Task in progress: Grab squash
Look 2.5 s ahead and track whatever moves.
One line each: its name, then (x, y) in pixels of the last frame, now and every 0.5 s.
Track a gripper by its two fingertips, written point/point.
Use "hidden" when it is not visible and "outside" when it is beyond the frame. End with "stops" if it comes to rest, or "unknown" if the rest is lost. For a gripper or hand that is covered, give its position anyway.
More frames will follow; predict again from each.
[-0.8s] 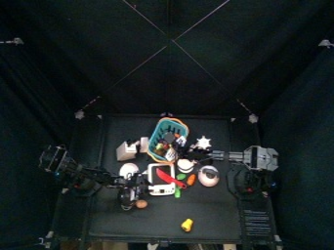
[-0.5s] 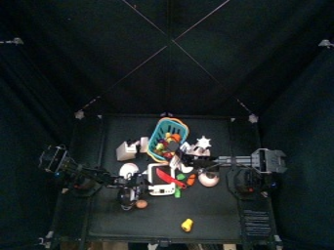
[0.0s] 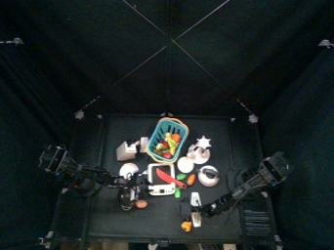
yellow toy squash: (187, 225) (187, 225) hidden hidden hidden (173, 210)
right gripper: (178, 217)/(179, 201) (182, 226)/(183, 211) (184, 231)/(185, 217) (184, 230)/(185, 219) (180, 224)/(181, 216) (173, 217)/(174, 209)

